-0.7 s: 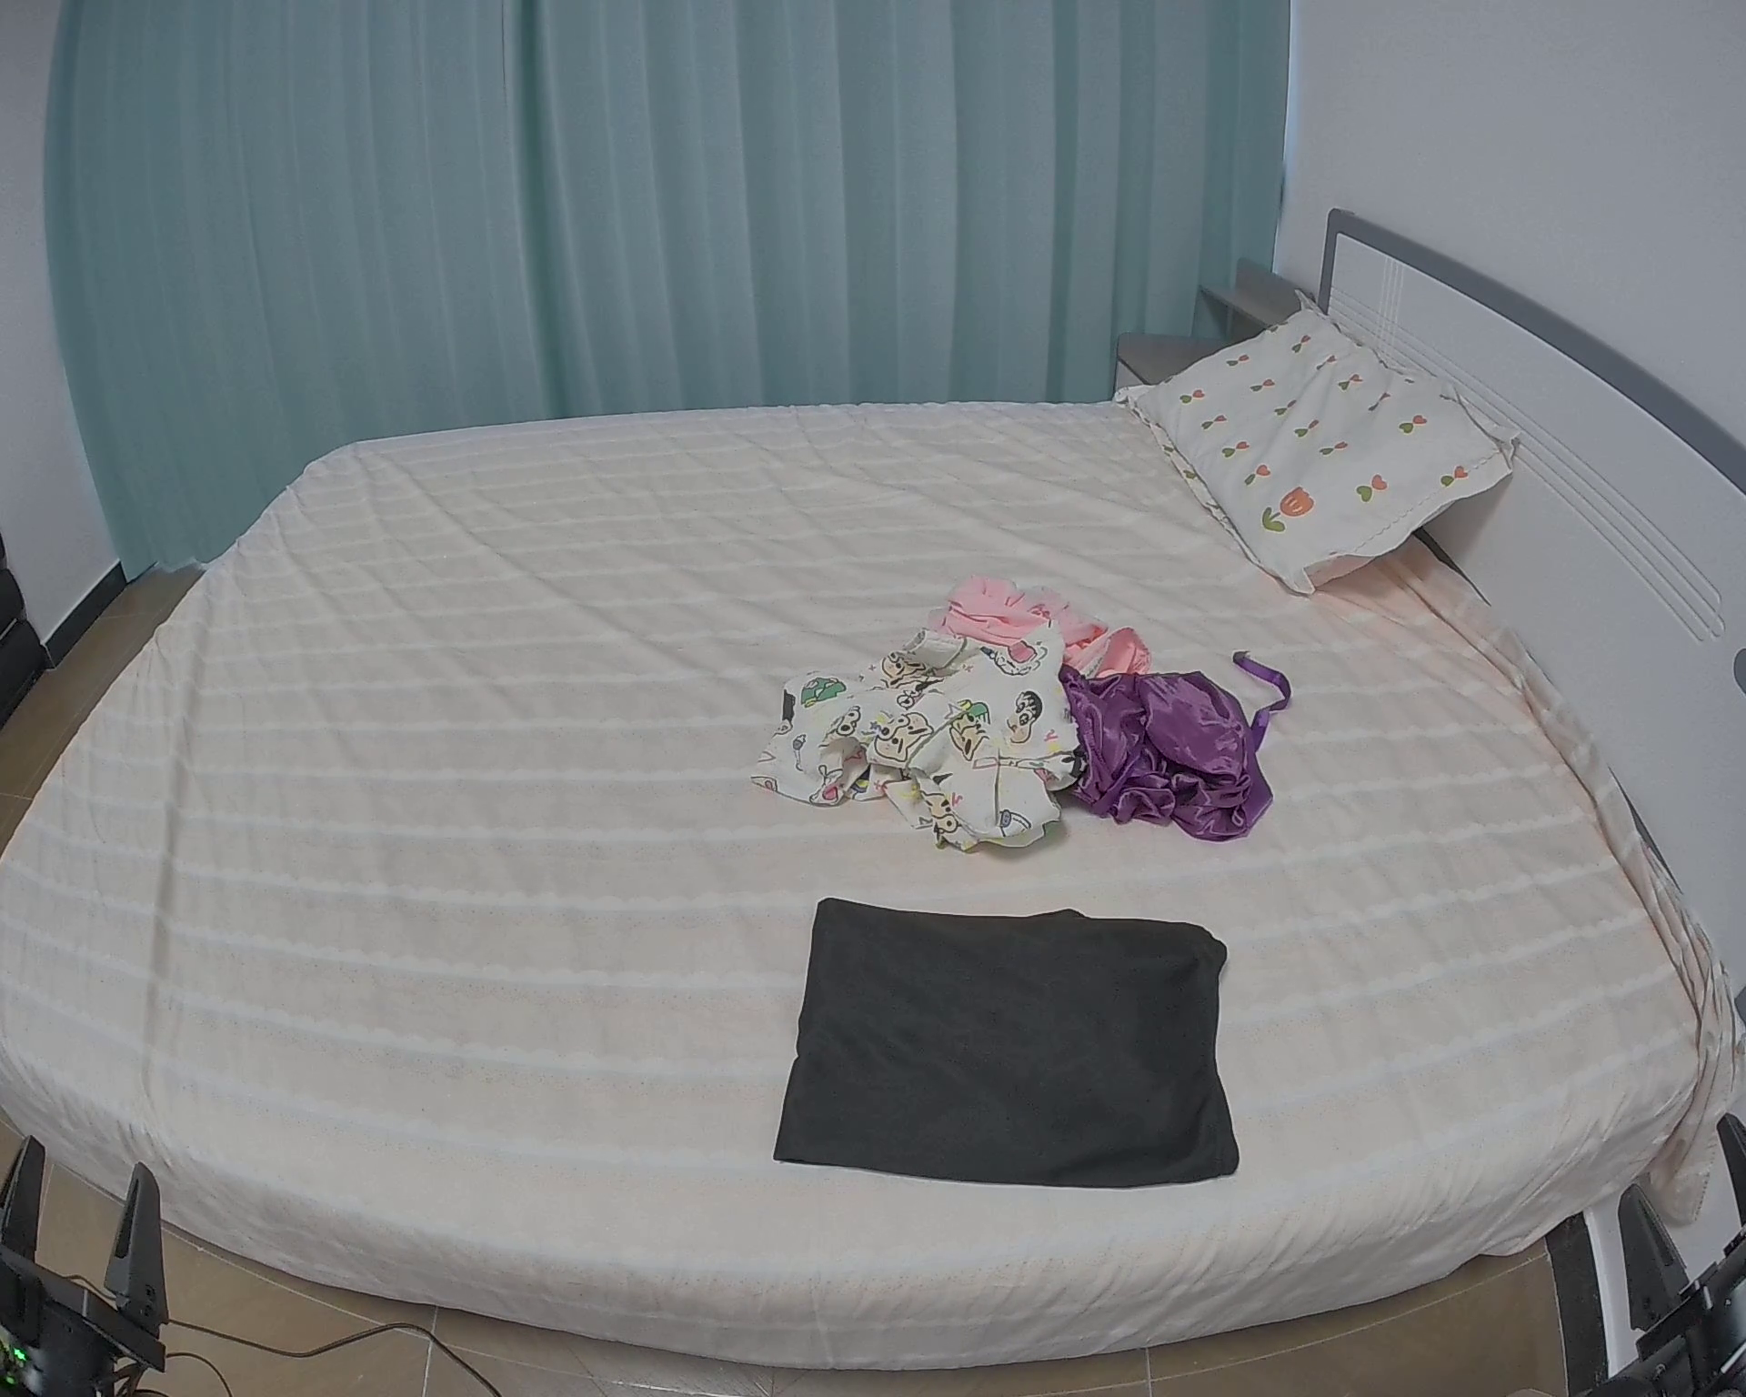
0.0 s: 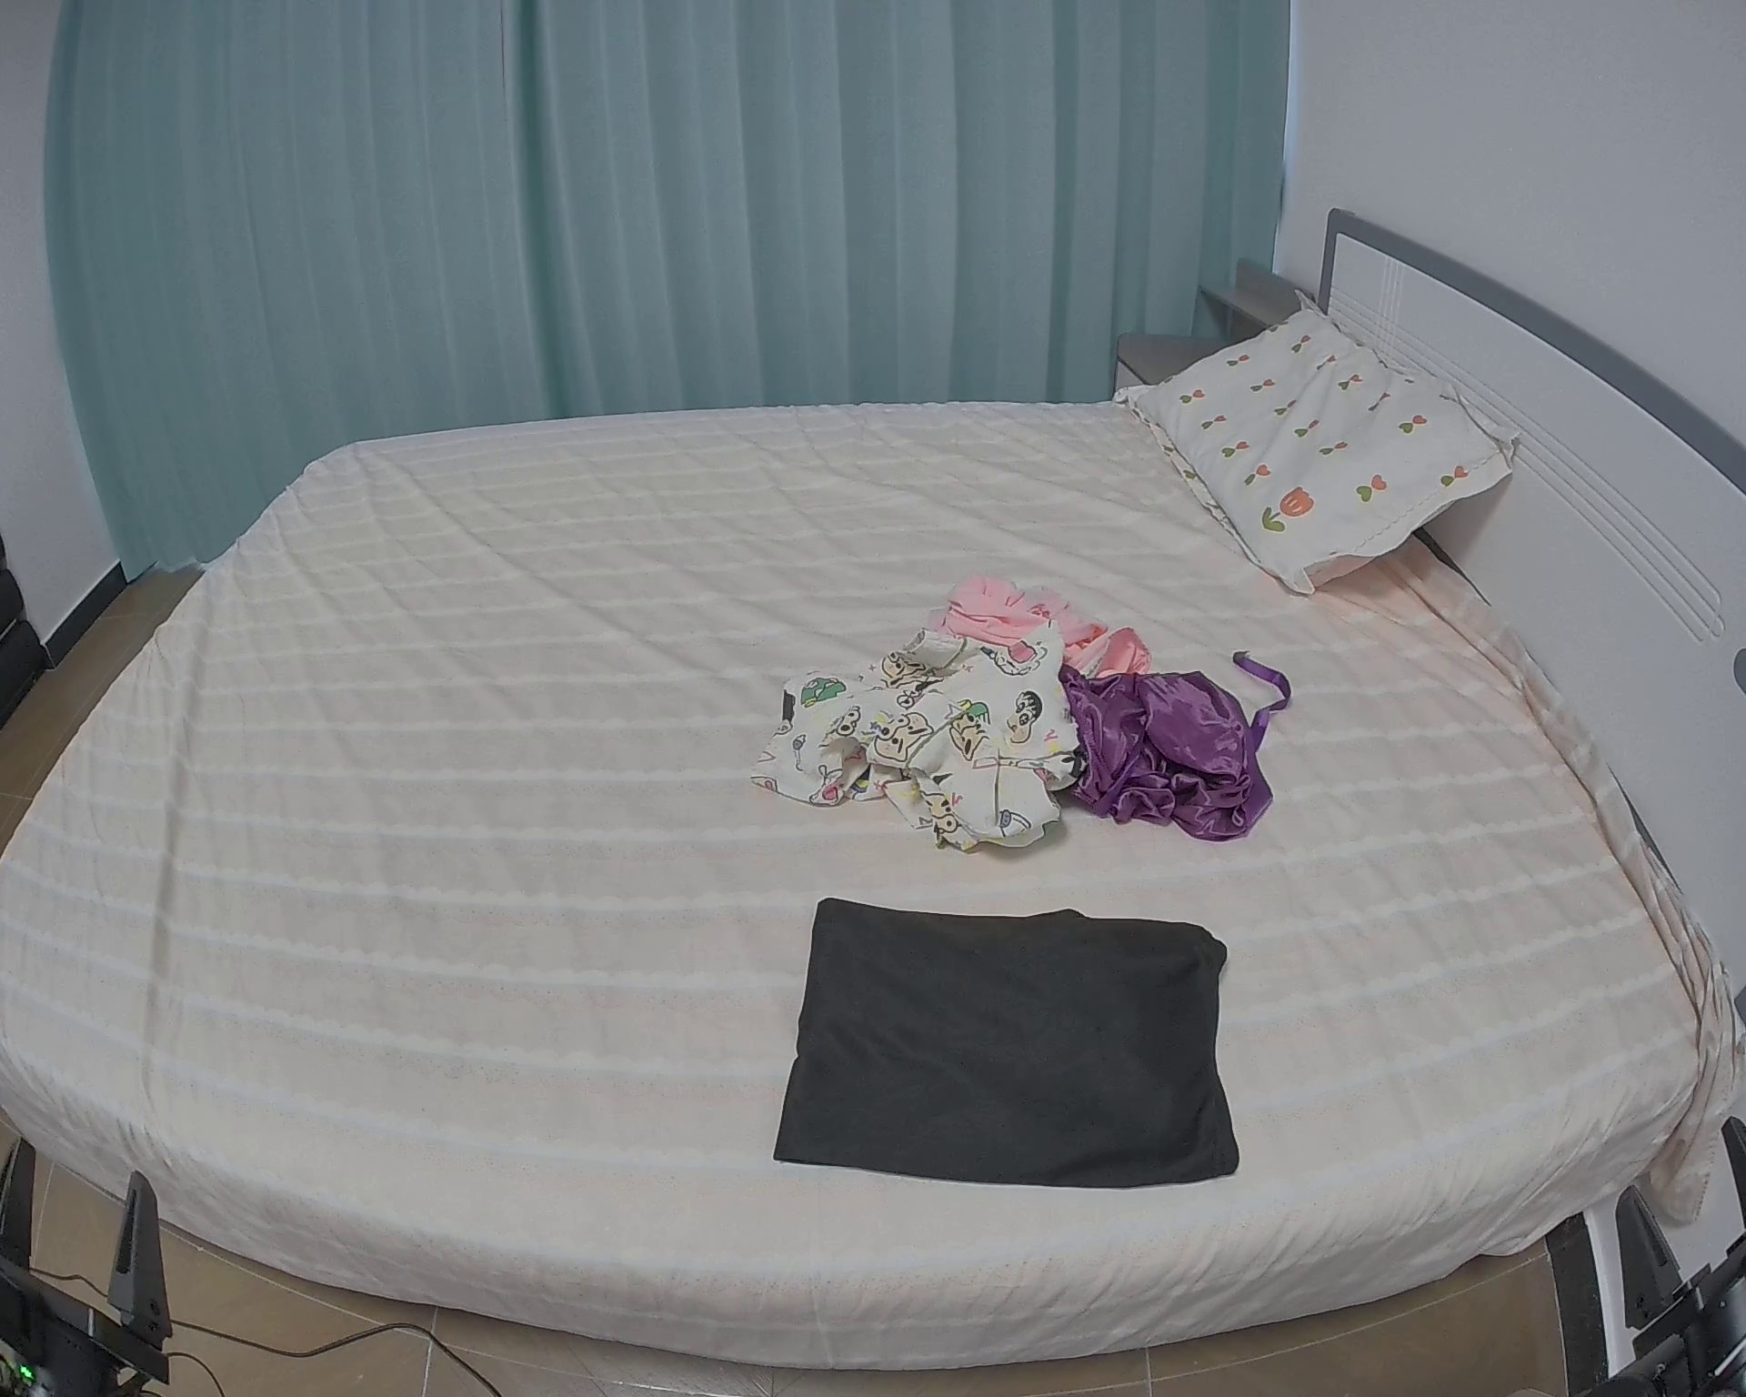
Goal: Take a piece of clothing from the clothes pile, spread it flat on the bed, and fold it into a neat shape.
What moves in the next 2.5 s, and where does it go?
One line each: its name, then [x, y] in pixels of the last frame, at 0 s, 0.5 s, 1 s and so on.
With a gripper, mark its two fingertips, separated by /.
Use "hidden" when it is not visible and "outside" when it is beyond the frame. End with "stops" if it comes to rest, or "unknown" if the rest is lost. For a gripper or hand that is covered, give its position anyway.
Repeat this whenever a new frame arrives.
robot's left gripper: [27, 1144]/[139, 1177] [82, 1164]/[206, 1230] stops

